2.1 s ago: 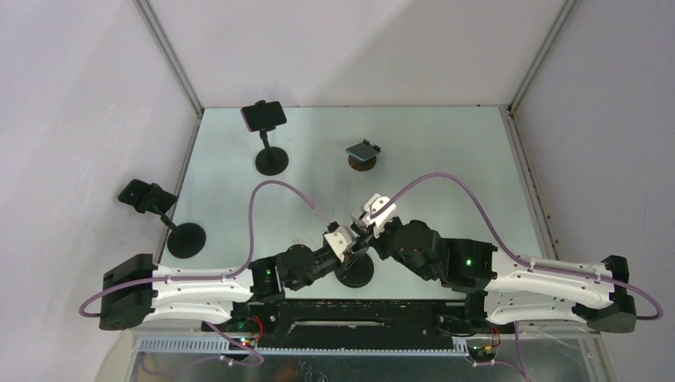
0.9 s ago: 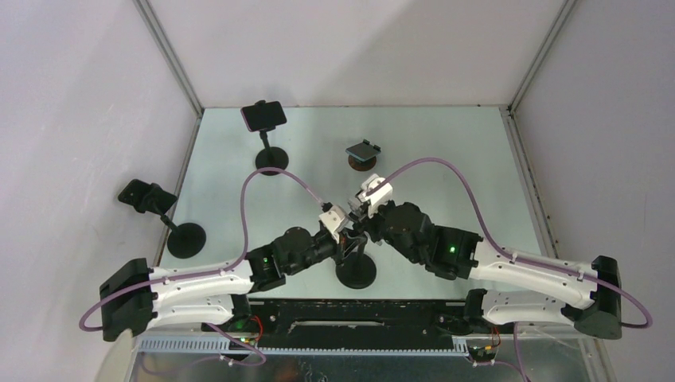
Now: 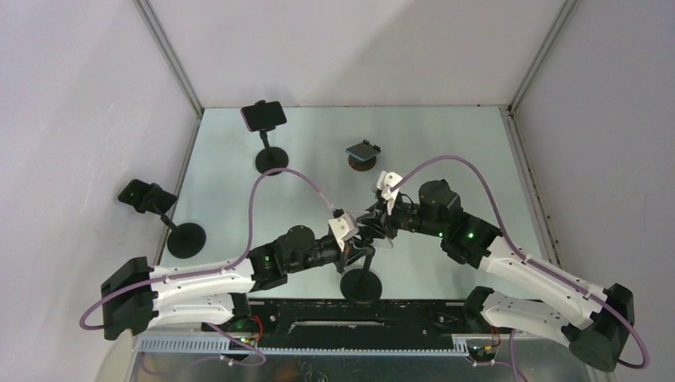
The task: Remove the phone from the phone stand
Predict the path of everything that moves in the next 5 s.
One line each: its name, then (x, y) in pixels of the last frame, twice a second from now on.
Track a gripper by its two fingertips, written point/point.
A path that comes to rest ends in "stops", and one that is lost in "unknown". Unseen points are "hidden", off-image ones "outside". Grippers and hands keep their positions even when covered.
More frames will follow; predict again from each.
silver phone with black screen: (380, 228) (378, 238) (376, 242) (373, 243) (372, 244) (372, 243) (372, 242) (373, 241) stops
black round-base phone stand: (365, 264) (362, 273) (359, 274) (355, 272) (354, 272) (354, 271) (355, 269) (355, 269) (353, 267) stops
robot's left gripper: (372, 249)/(372, 249) (374, 257)/(374, 257) (372, 257)/(372, 257) (368, 250)/(372, 258) (369, 249)/(375, 261) (368, 245)/(377, 263) (369, 247)/(374, 257) (370, 249)/(375, 257) (367, 246)/(371, 252) stops
robot's right gripper: (359, 216)/(359, 215) (363, 224)/(364, 223) (368, 228)/(369, 227) (365, 230)/(366, 229) (366, 229)/(367, 228) (368, 229)/(369, 228) (367, 232)/(368, 231) (369, 234)/(370, 233) (372, 231)/(374, 230) (375, 227)/(377, 227) (379, 228)/(381, 228)

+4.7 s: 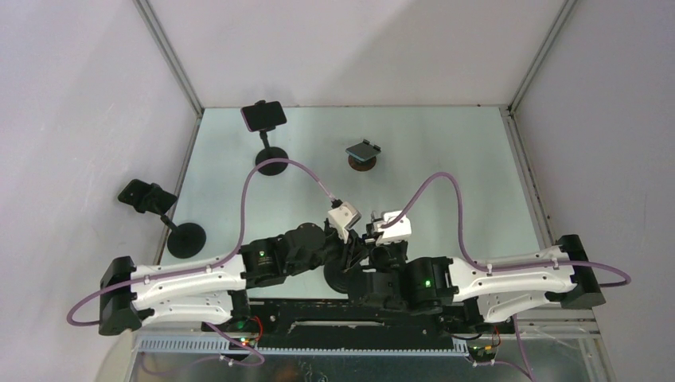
silver phone with black screen: (372, 234) (377, 238) (381, 241) (384, 237) (387, 233) (388, 233) (388, 233) (385, 233) (381, 231) (379, 225) (379, 222)
black round-base phone stand: (349, 261) (356, 266) (362, 270) (362, 267) (362, 264) stops
robot's left gripper: (363, 240)/(368, 245) (360, 229)/(373, 247) (367, 227)/(379, 250) (365, 231)/(378, 253) (375, 230)/(384, 246) (374, 233)/(384, 251) (380, 240)/(383, 244) (378, 240)/(381, 244) (376, 236)/(379, 239) (375, 230)/(378, 233) (372, 226)/(374, 229)
robot's right gripper: (376, 226)/(378, 226) (388, 233)/(390, 232) (379, 233)/(380, 232) (380, 228)/(382, 227) (384, 226)/(385, 226) (384, 226)/(385, 226) (384, 226)/(385, 225) (381, 223)/(383, 223) (376, 216)/(377, 216) (370, 207)/(371, 206) (360, 200)/(361, 199)

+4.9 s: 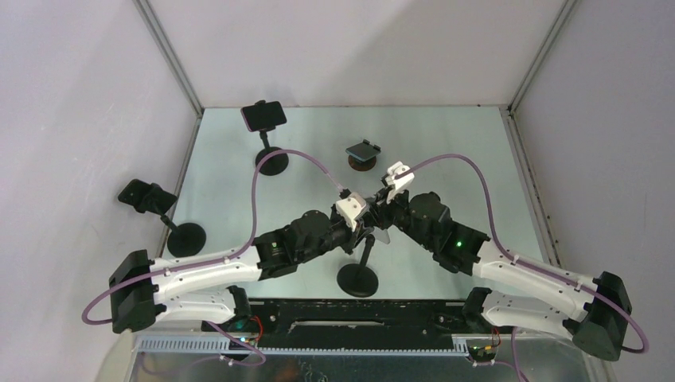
silver phone with black screen: (378, 219) (382, 229) (387, 238) (391, 245) (393, 236) (391, 226) (371, 220) (373, 230) stops
black round-base phone stand: (363, 256) (370, 268) (376, 279) (385, 283) (384, 271) (382, 260) (375, 249) (371, 258) (369, 262) (366, 262) (363, 262)
robot's left gripper: (372, 226)/(374, 229) (372, 234)/(375, 238) (376, 249)/(378, 253) (381, 265)/(382, 269) (379, 266)/(379, 266) (361, 242)/(361, 242) (345, 237)/(348, 241) (358, 242)/(370, 261) (374, 243)/(383, 261) (380, 253)/(381, 253) (375, 246)/(375, 246)
robot's right gripper: (362, 201)/(363, 200) (356, 208)/(357, 207) (361, 223)/(362, 222) (367, 237)/(367, 236) (379, 232)/(380, 231) (378, 201)/(379, 200) (364, 207)/(365, 206) (364, 220)/(365, 219) (366, 222)/(367, 221) (368, 225)/(369, 224) (364, 234)/(384, 214)

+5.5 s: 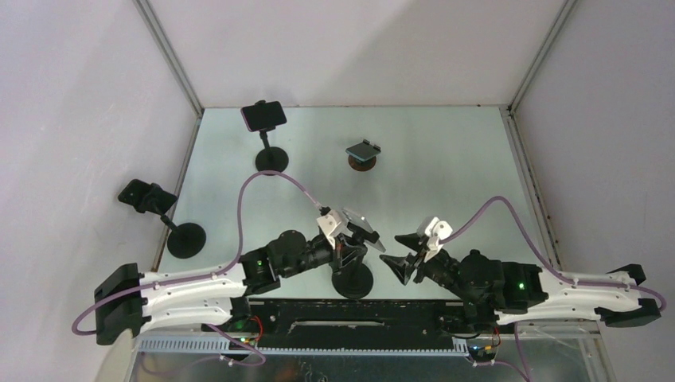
black round-base phone stand: (355, 262) (354, 264) (355, 264) (356, 265) (356, 265) (357, 267) (360, 268) (363, 266) (364, 262) (365, 257) (364, 247)
robot's left gripper: (366, 246)/(366, 246) (365, 249)/(365, 249) (365, 248)/(365, 248) (368, 250)/(368, 250) (368, 251)/(368, 251) (368, 244)/(374, 258) (365, 246)/(370, 254) (362, 244)/(369, 253) (364, 244)/(368, 249) (369, 240)/(373, 246) (366, 230)/(371, 234)
robot's right gripper: (379, 255)/(393, 238) (374, 250)/(386, 237) (370, 247)/(380, 235) (371, 241)/(372, 239) (371, 239)/(372, 238) (371, 241)/(372, 241) (371, 244)/(371, 243) (372, 249)/(373, 248) (373, 247)/(373, 247) (375, 240)/(375, 239) (370, 228)/(370, 227)

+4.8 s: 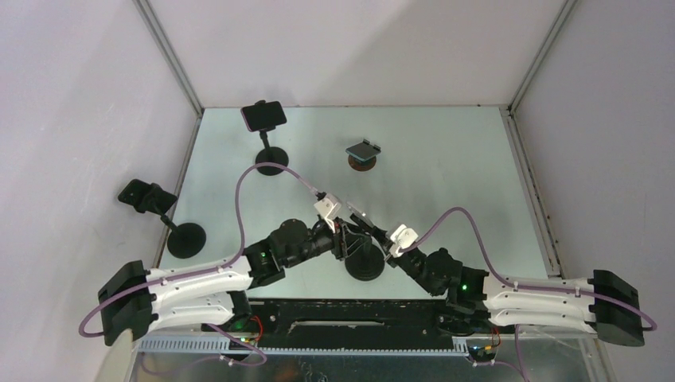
silver phone with black screen: (365, 223) (364, 214) (366, 216) (368, 223) (370, 230) (370, 234) (372, 235) (373, 235) (374, 235) (382, 231) (400, 211)
black round-base phone stand: (365, 249) (363, 242) (363, 247) (364, 259) (365, 269) (368, 273) (370, 279) (370, 283) (370, 280) (362, 273) (350, 264)
robot's left gripper: (367, 232)/(371, 237) (366, 225)/(371, 230) (370, 231)/(375, 236) (375, 240)/(378, 245) (378, 250)/(380, 254) (380, 255)/(381, 260) (380, 263)/(381, 267) (375, 263)/(376, 265) (372, 263)/(372, 263) (365, 256)/(366, 257) (349, 247)/(349, 247)
robot's right gripper: (371, 231)/(372, 231) (367, 223)/(368, 222) (371, 228)/(372, 228) (375, 237)/(375, 237) (376, 244)/(376, 244) (379, 247)/(379, 246) (382, 249)/(383, 248) (387, 246)/(387, 245) (388, 247)/(388, 246) (397, 243)/(397, 242) (413, 217)/(413, 217)

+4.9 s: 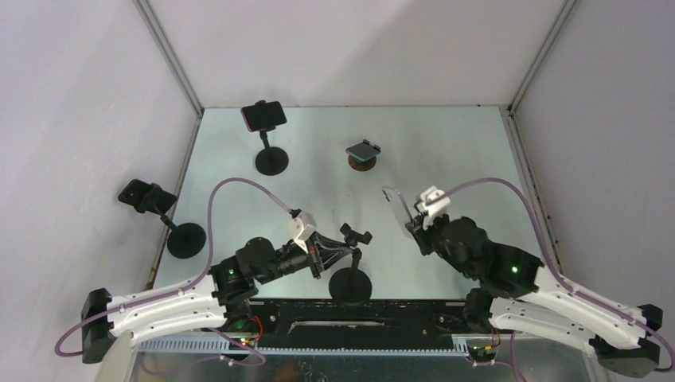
silver phone with black screen: (399, 211) (412, 210) stops
black round-base phone stand: (352, 265) (335, 258) (323, 255) (319, 255) (321, 253) (335, 238) (388, 183) (410, 147) (411, 150) stops
robot's left gripper: (352, 248)/(352, 248) (333, 241)/(333, 241) (320, 235)/(320, 235) (316, 235)/(316, 235) (316, 235)/(316, 235) (336, 225)/(336, 225) (390, 164)/(390, 164) (417, 127)/(417, 127) (422, 114)/(426, 119) (409, 122)/(420, 133) (380, 88)/(406, 106)
robot's right gripper: (408, 222)/(409, 222) (426, 200)/(427, 200) (420, 212)/(422, 211) (406, 222)/(420, 217) (393, 214)/(409, 209) (395, 200)/(415, 195) (435, 209)/(453, 204) (449, 232)/(464, 229) (456, 242)/(472, 240) stops

